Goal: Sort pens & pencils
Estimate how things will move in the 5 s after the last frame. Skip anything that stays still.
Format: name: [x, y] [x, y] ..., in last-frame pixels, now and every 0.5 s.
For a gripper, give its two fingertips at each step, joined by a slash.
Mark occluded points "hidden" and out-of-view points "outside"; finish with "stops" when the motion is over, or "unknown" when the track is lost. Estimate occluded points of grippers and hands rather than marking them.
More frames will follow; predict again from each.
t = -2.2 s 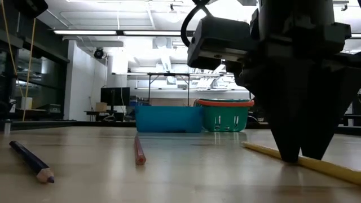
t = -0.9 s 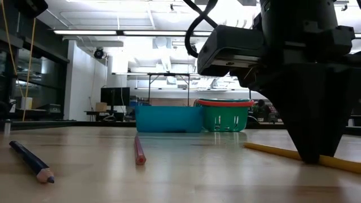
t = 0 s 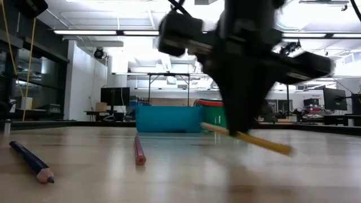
yellow pencil: [246, 138] [189, 99] [184, 85] [194, 81] [208, 85] [213, 91] [213, 98] hidden hidden hidden hidden
robot's left gripper: outside outside outside outside outside outside outside outside outside [75, 44]/[71, 42] [91, 70]/[86, 69]
robot's right gripper: [239, 138]/[239, 138] [187, 99]/[188, 99] [179, 85]/[179, 85] [195, 80]/[195, 80] [212, 85]/[212, 85] [219, 95]/[219, 95] [215, 98]/[216, 98] [210, 97]/[215, 98] [168, 51]/[171, 55] outside [200, 4]/[202, 12]

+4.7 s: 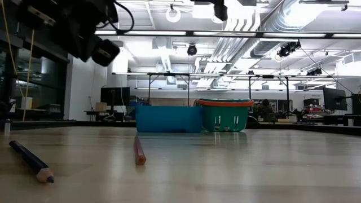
robot's left gripper: [84, 59]/[80, 57] [98, 78]/[92, 77] [106, 98]/[100, 97] [131, 95]/[125, 95] [125, 103]/[118, 104] [133, 115]/[127, 115] [143, 106]/[137, 107] [134, 119]/[127, 120] [140, 116]/[133, 117] [122, 120]/[116, 120] [146, 101]/[139, 101]
robot's right gripper: outside [203, 10]/[205, 18] [216, 34]/[218, 43] [228, 29]/[230, 39] [235, 25]/[238, 36] [244, 22]/[246, 33] [244, 25]/[247, 36] [245, 28]/[248, 39] [244, 29]/[247, 39] stops

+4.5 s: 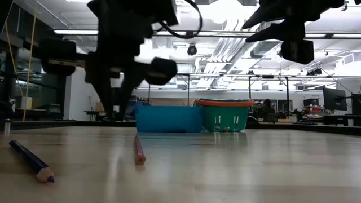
robot's left gripper: [122, 120]/[116, 120] [146, 101]/[139, 101] [128, 114]/[121, 114] [142, 109]/[136, 110] [145, 116]/[138, 116] [143, 117]/[135, 118] [151, 119]/[145, 119] [161, 117]/[155, 118] [149, 117]/[142, 117] [144, 116]/[136, 117] [141, 124]/[133, 125]
robot's right gripper: [243, 30]/[246, 40] [245, 31]/[247, 41] [247, 34]/[249, 44] [249, 36]/[252, 46] stops

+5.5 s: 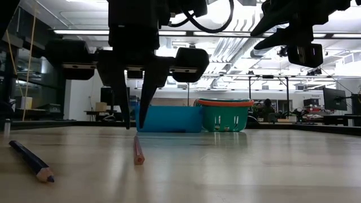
red pencil: [139, 151] [139, 151] [139, 151] [139, 151] [139, 151] [139, 151] [139, 151] [133, 151] [141, 129] [149, 107] [165, 84]
robot's left gripper: [139, 127]/[131, 127] [139, 127]/[131, 128] [149, 128]/[124, 129] [145, 132]/[127, 132] [144, 143]/[126, 144] [144, 144]/[126, 145] [144, 144]/[126, 145] [135, 144]/[133, 144] [135, 144]/[133, 144] [144, 114]/[143, 114] [159, 94]/[158, 94]
robot's right gripper: [252, 38]/[255, 48] [252, 38]/[255, 48] [252, 38]/[255, 48] [252, 38]/[255, 48] [252, 39]/[255, 49] [253, 39]/[255, 49] [252, 39]/[255, 49] [252, 39]/[255, 49] [252, 39]/[255, 49] [252, 39]/[255, 49] [248, 31]/[251, 41]

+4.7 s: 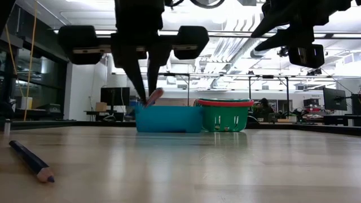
red pencil: [153, 98] [173, 75] [194, 51] [198, 48] [202, 42] [203, 42] [202, 43] [203, 42] [206, 40] stops
robot's left gripper: [150, 104]/[148, 104] [170, 80]/[169, 80] [190, 51]/[190, 52] [190, 51]/[190, 51] [195, 46]/[194, 46] [196, 46]/[195, 46] [195, 46]/[194, 47] [195, 46]/[195, 46] [198, 44]/[197, 44] stops
robot's right gripper: [252, 39]/[255, 49] [243, 27]/[246, 38] [222, 8]/[224, 18] [222, 7]/[224, 17] [226, 24]/[230, 33] [220, 24]/[224, 33] [219, 33]/[224, 42] [218, 33]/[223, 42] [210, 32]/[214, 41] [209, 32]/[214, 41] [211, 35]/[213, 39]

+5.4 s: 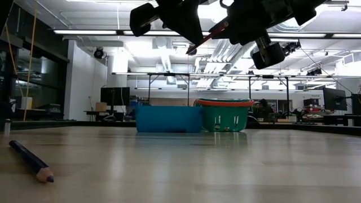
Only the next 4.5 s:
red pencil: [207, 38] [209, 42] [207, 49] [206, 60] [212, 73] [223, 86] hidden hidden hidden hidden
robot's left gripper: [200, 43]/[199, 43] [204, 40]/[196, 45] [194, 41]/[186, 45] [172, 37]/[165, 40] [164, 37]/[158, 39] [166, 35]/[161, 36] [165, 35]/[160, 36] [155, 36]/[148, 37] [122, 58]/[114, 57] [119, 41]/[110, 39]
robot's right gripper: [211, 36]/[212, 36] [212, 38]/[213, 38] [210, 45]/[210, 45] [205, 56]/[205, 56] [217, 78]/[217, 78] [223, 85]/[223, 85] [218, 87]/[221, 91] [212, 78]/[214, 83] [205, 53]/[207, 59] [235, 38]/[238, 45]

